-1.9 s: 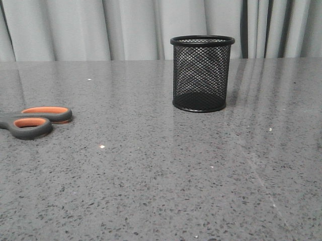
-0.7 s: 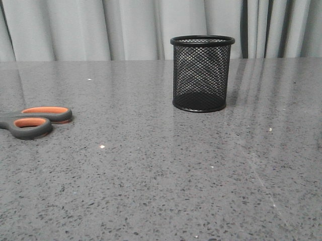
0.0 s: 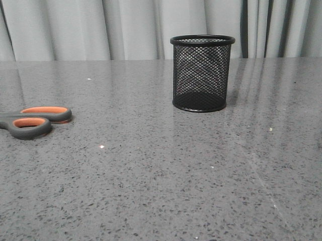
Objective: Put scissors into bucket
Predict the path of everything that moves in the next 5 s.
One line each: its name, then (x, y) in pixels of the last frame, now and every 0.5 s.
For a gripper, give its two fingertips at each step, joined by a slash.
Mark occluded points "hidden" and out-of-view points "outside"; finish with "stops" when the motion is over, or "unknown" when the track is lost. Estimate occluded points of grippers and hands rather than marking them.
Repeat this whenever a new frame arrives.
grey and orange scissors: (31, 121) (31, 121) (31, 121) (31, 121) (31, 121) (31, 121) (31, 121) (31, 121) (31, 121) (31, 121) (32, 89)

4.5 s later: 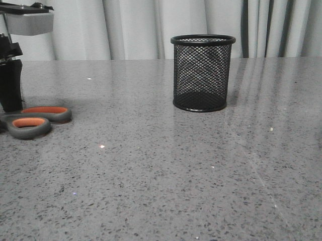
grey and orange scissors: (31, 121) (32, 89) (33, 57) (34, 25) hidden hidden hidden hidden hidden hidden hidden
robot's left gripper: outside outside (0, 102)/outside (10, 30)/(2, 35) outside outside outside outside outside outside outside

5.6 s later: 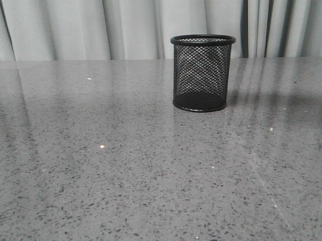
grey and orange scissors: hidden (233, 11) (221, 15) (227, 26) (226, 31) (225, 36) stops

